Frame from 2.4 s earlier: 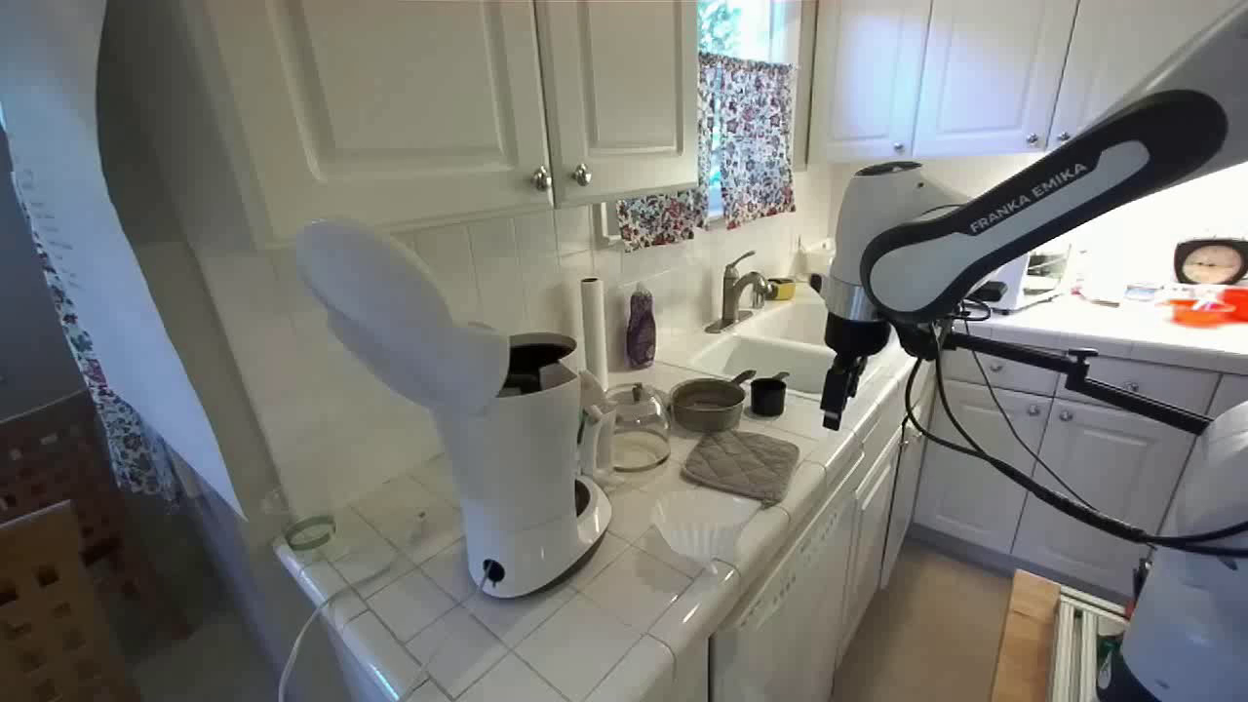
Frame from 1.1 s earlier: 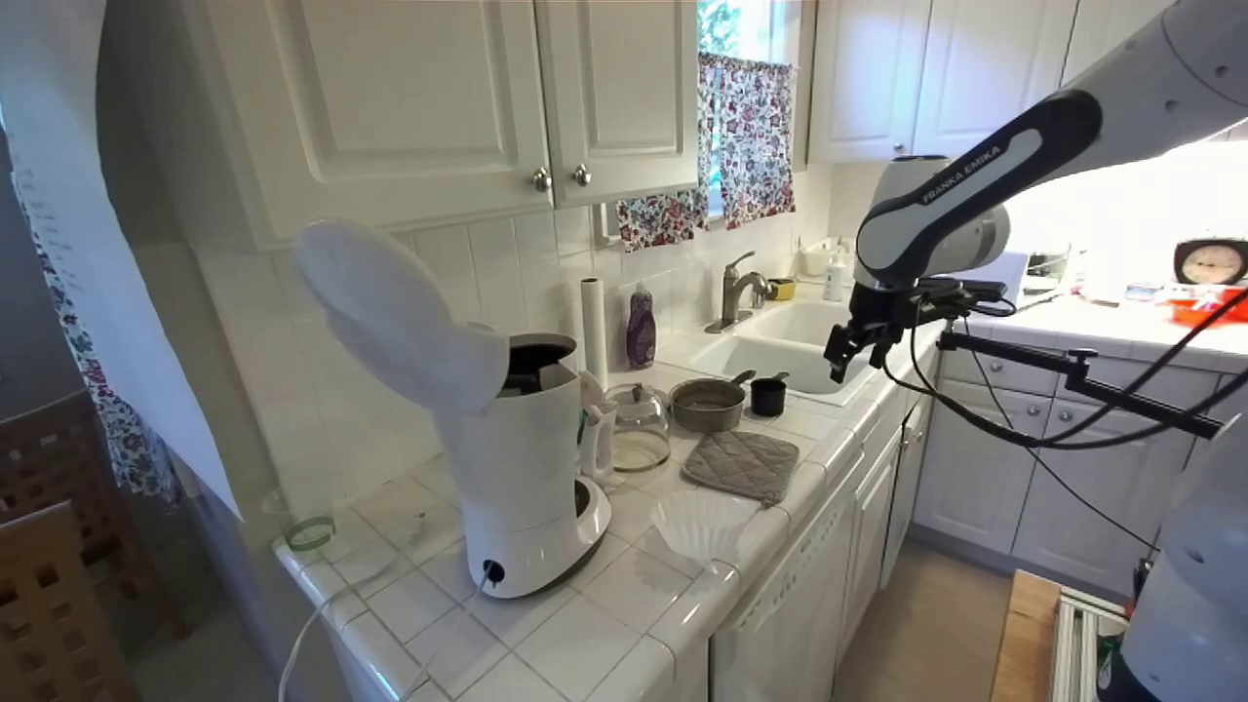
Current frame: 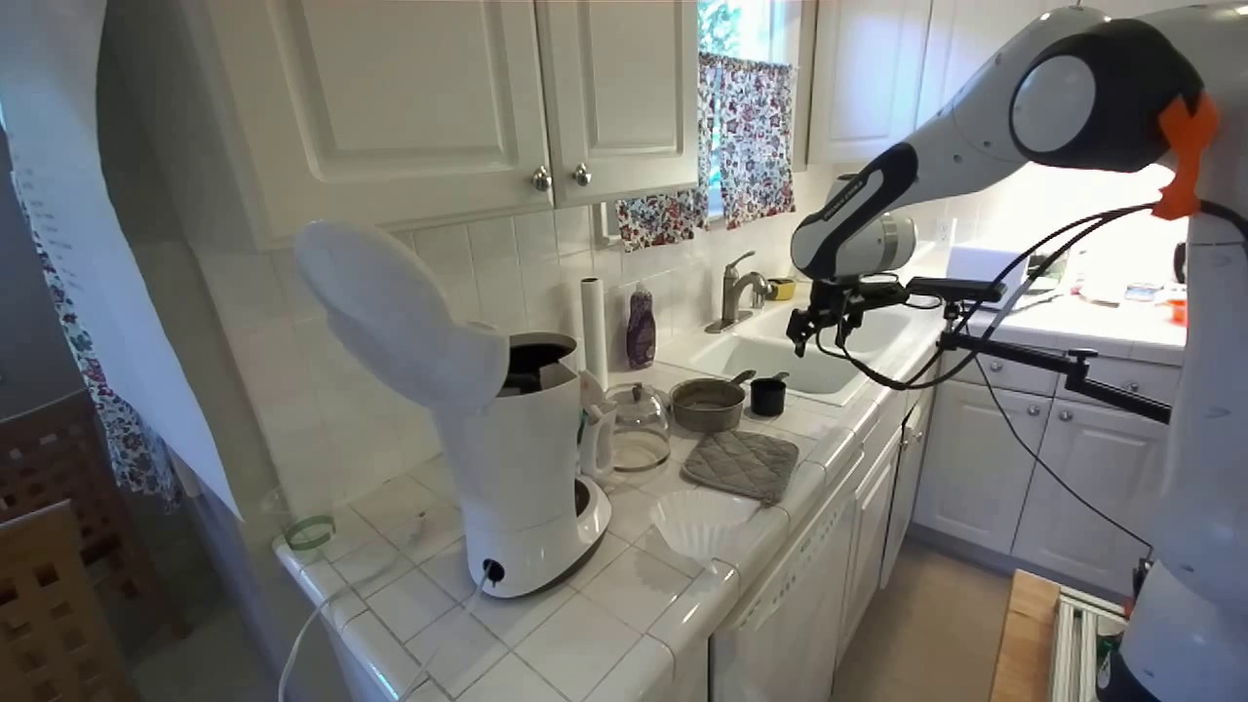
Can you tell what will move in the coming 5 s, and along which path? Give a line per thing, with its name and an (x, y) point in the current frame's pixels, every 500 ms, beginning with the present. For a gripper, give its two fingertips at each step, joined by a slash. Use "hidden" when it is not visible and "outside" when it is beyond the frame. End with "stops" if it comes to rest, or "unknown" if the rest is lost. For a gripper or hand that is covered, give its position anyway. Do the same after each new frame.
small black measuring cup: (768, 396) (768, 396) (768, 396) (768, 396) (768, 396) (768, 392) (763, 375) (752, 366) (740, 358) (728, 350) hidden
gripper: (838, 346)/(801, 355) (828, 353)/(791, 358) (812, 368)/(776, 374) (806, 380)/(774, 386) (793, 385)/(779, 388) (783, 388)/(781, 388) (778, 372)/(776, 372) (768, 342)/(766, 343) (747, 335)/(745, 337) (742, 336)/(740, 338) (729, 334)/(727, 336)

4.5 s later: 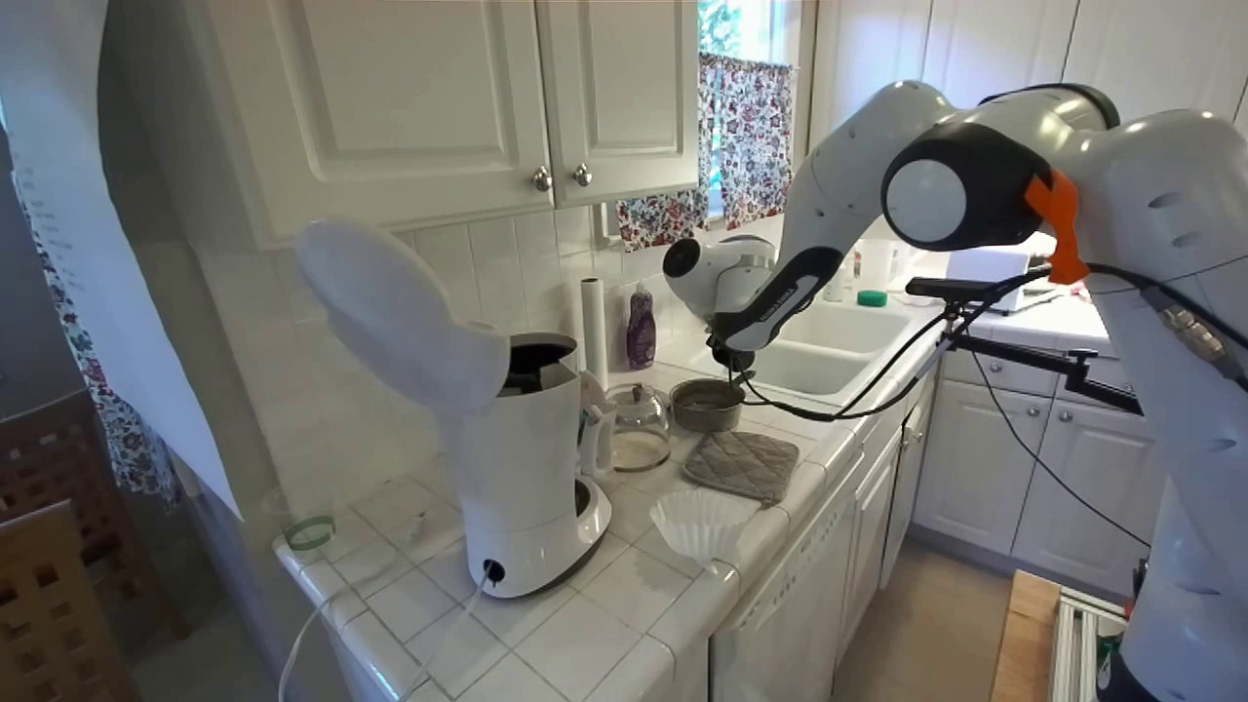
small black measuring cup: (727, 349) hidden hidden hidden hidden hidden hidden hidden hidden hidden (759, 339)
gripper: (741, 336)/(740, 338) (728, 334)/(726, 336) (720, 332)/(719, 334) (727, 327)/(726, 328) (730, 321)/(729, 323) (730, 314)/(729, 315) (729, 299)/(728, 300) (744, 302)/(742, 304) (751, 320)/(750, 322) (748, 324)/(746, 325) (770, 327)/(768, 328)

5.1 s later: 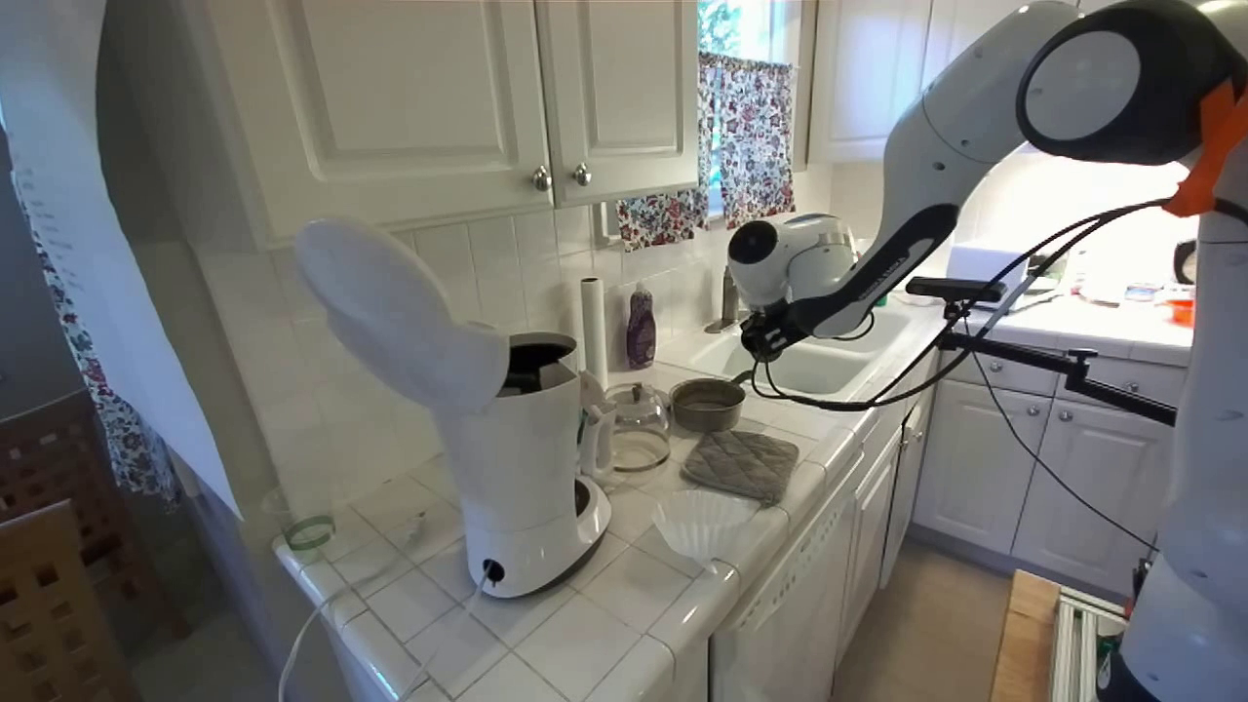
small black measuring cup: (759, 339) (762, 392) (762, 424) (768, 431) (767, 439) stops
gripper: (777, 331)/(774, 332) (779, 380)/(777, 381) (778, 416)/(777, 416) (785, 419)/(783, 420) (780, 430)/(778, 432) (783, 404)/(762, 413) (802, 357)/(763, 366) (790, 347)/(752, 354) (779, 360)/(742, 368) (765, 371)/(730, 380) (758, 385)/(723, 395)

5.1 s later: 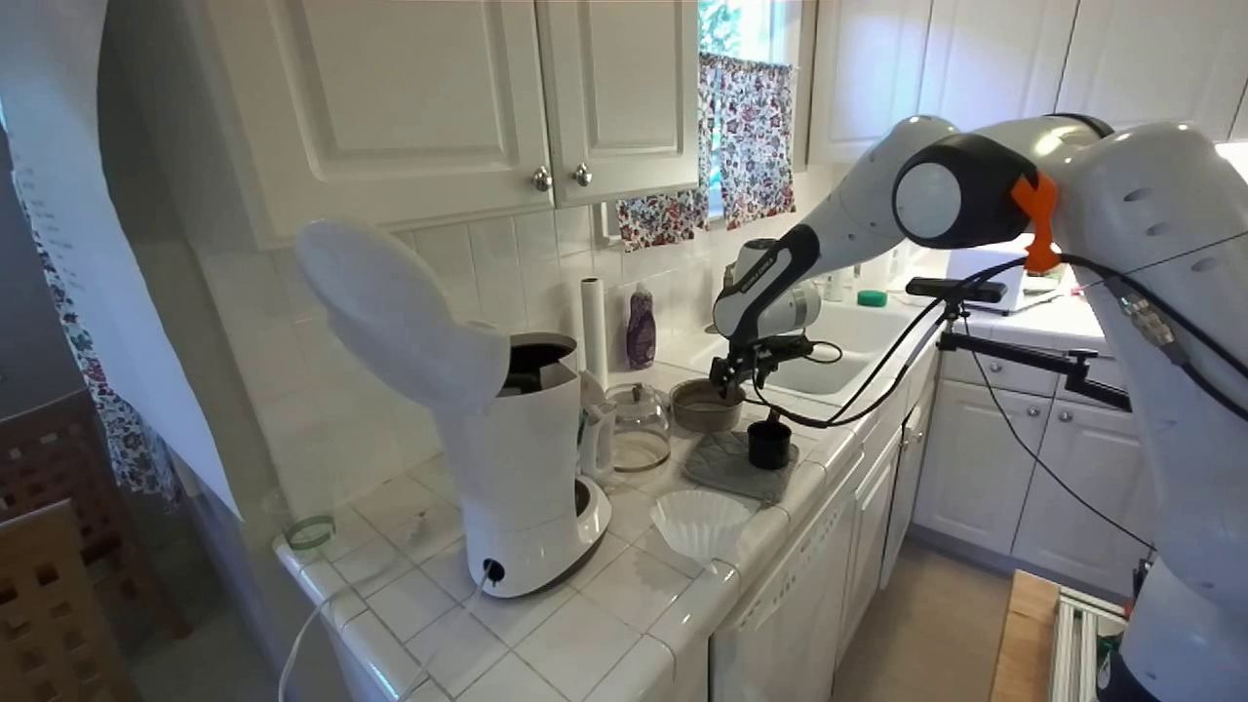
grey saucepan: (708, 404) (708, 404) (707, 404) (706, 403) (704, 402) (703, 401) (702, 400) (700, 398) (700, 396) (704, 391) (708, 376)
gripper: (758, 387)/(724, 396) (748, 395)/(730, 400) (746, 393)/(732, 398) (740, 393)/(736, 394) (739, 393)/(735, 394) (737, 391)/(733, 391) (734, 387)/(731, 387) (733, 385)/(730, 386) (730, 379)/(727, 380) (734, 372)/(731, 373) (737, 359)/(734, 359)

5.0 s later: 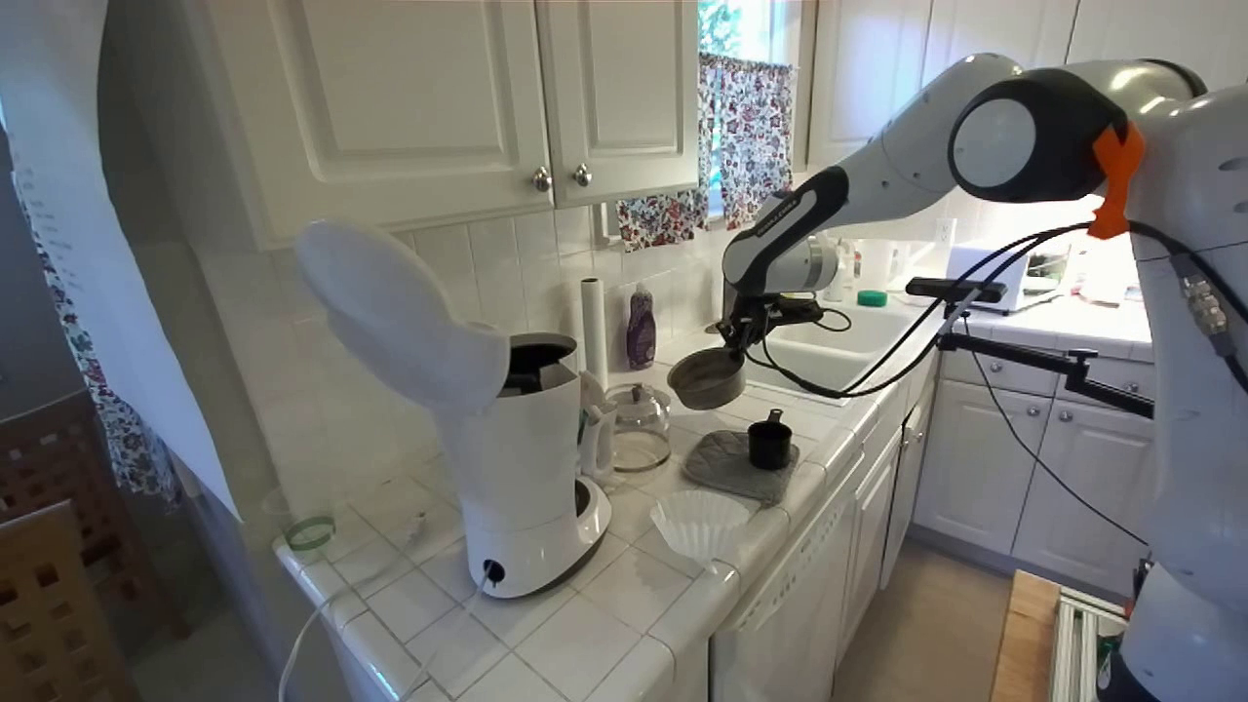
grey saucepan: (708, 376) (704, 358) (692, 345) (678, 346) (667, 349) (662, 347) (657, 344) (649, 341) stops
gripper: (737, 359)/(734, 359) (734, 340)/(731, 340) (719, 322)/(716, 323) (703, 320)/(700, 321) (691, 321)/(688, 323) (684, 317)/(682, 319) (678, 314)/(676, 316) (668, 309)/(665, 311) stops

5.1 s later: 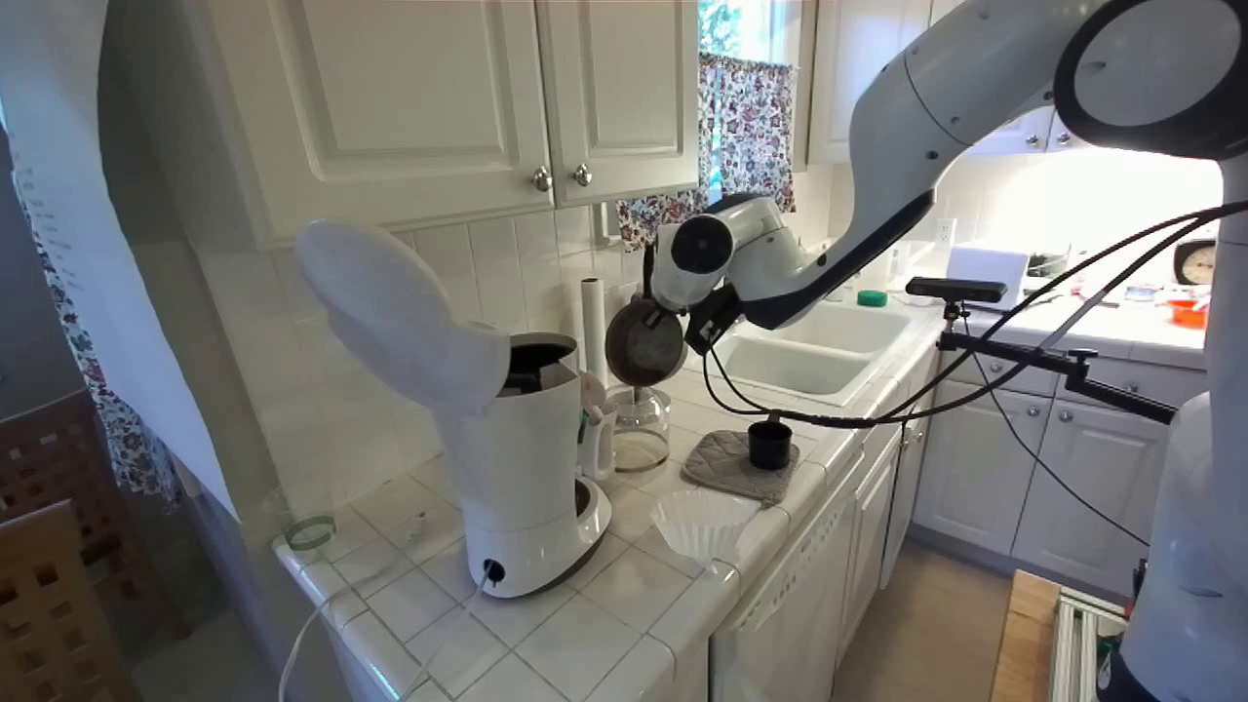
grey saucepan: (645, 335) (644, 334) (642, 332) (642, 328) (642, 323) (643, 319) (643, 313) (644, 307) (647, 301) (655, 309) (655, 318)
gripper: (663, 307)/(661, 310) (662, 307)/(660, 310) (658, 304)/(656, 307) (654, 299)/(652, 302) (656, 294)/(654, 297) (659, 287)/(656, 290) (660, 282)/(657, 285) (660, 273)/(657, 276) (663, 269)/(660, 272) (672, 278)/(669, 281) (672, 288)/(669, 291)

